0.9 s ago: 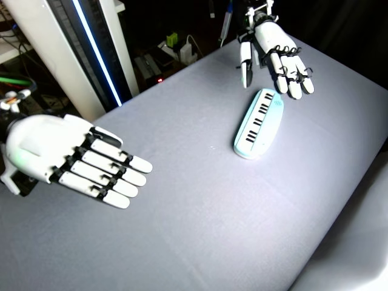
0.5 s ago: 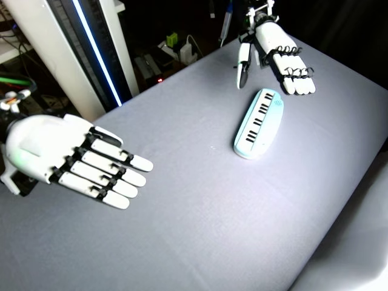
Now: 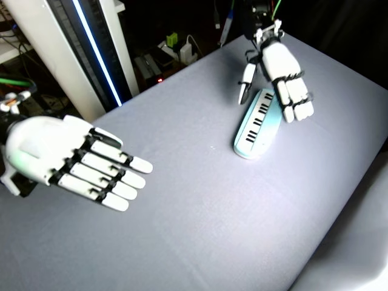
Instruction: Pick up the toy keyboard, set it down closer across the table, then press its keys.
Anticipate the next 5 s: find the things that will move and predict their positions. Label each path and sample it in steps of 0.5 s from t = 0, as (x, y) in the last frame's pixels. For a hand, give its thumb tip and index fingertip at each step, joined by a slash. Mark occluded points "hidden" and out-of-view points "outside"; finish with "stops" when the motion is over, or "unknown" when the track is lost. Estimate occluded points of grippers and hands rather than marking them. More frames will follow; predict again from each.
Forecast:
light blue toy keyboard: (259, 124) (259, 123) (259, 122) (247, 124) (218, 147) (198, 168) (195, 180) stops
left robot hand: (121, 145)/(152, 169) (121, 147)/(151, 171) (120, 148)/(150, 173) (121, 146)/(151, 171) (123, 138)/(153, 161) (124, 132)/(155, 154) (124, 130)/(156, 151) (130, 128)/(168, 148) (147, 139)/(199, 156) (157, 145)/(201, 168) (160, 142)/(197, 164)
right robot hand: (241, 104)/(289, 121) (240, 109)/(285, 129) (240, 114)/(280, 138) (230, 118)/(264, 146) (205, 133)/(227, 171) (187, 150)/(198, 193) (182, 148)/(196, 190) (216, 115)/(255, 143) (261, 91)/(304, 94) (260, 87)/(306, 86) (259, 86)/(306, 85)

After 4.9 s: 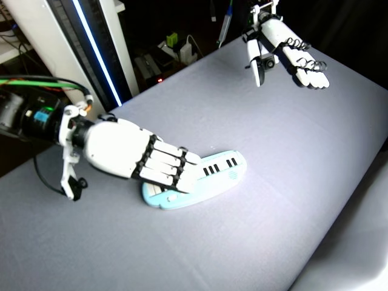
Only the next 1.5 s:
left robot hand: (161, 142)/(201, 161) (155, 143)/(184, 175) (149, 143)/(183, 167) (123, 130)/(153, 149)
right robot hand: (259, 86)/(306, 85) (260, 84)/(307, 82) (260, 83)/(307, 80) (256, 68)/(311, 60)

